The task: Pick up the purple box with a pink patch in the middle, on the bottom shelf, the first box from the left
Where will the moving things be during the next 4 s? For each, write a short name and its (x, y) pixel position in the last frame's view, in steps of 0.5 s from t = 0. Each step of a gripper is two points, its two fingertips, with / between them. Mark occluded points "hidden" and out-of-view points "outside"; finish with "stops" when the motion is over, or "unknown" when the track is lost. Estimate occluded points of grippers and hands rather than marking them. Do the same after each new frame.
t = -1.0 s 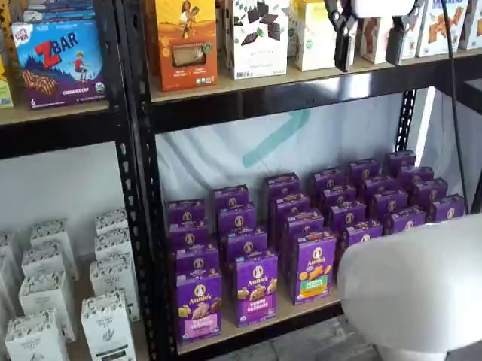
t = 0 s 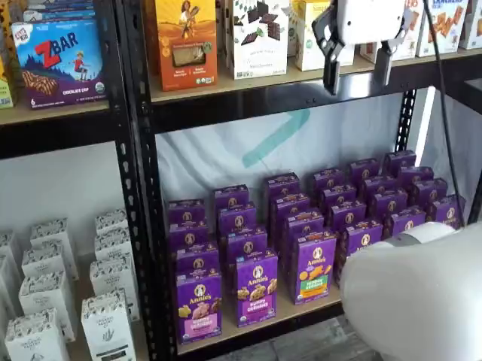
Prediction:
white gripper with black fingers: (333, 94)/(383, 87) (317, 131)/(366, 123) (306, 171)/(352, 163) (295, 207)/(337, 200) (287, 238)/(327, 230) (280, 266)/(319, 256) (274, 294)/(312, 281) (261, 307)/(297, 296) (250, 307)/(285, 296)

